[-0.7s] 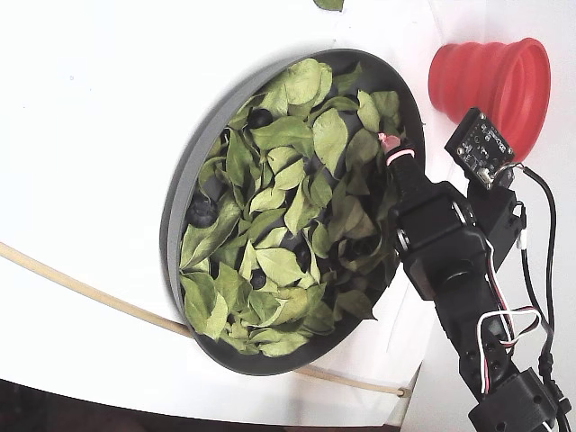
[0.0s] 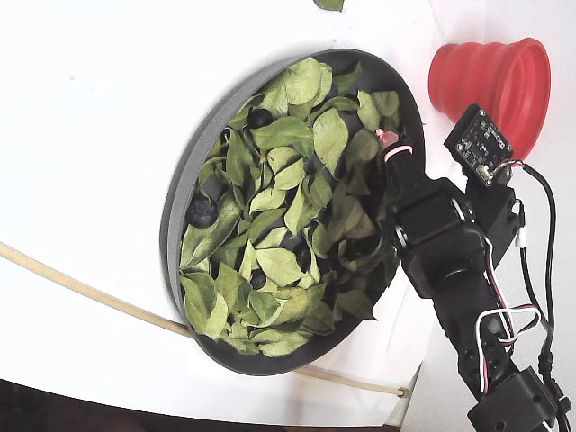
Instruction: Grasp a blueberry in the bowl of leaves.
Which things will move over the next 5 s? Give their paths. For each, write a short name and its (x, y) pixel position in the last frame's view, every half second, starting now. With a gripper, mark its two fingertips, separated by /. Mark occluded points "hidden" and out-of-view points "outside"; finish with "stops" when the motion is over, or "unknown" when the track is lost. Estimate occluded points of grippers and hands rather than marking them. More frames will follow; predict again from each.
broad pale green leaf: (330, 139) (330, 139) (330, 139) (330, 139) (330, 139) (330, 140) (330, 145) (326, 150) stops
gripper: (403, 160)/(398, 148) (390, 154)/(385, 142) (389, 141)/(385, 128) (386, 126)/(382, 113) (384, 117)/(380, 104) (370, 108)/(366, 95) (363, 112)/(359, 99) (359, 115)/(355, 102) (357, 113)/(353, 102) (358, 113)/(356, 108) (354, 121)/(353, 117)

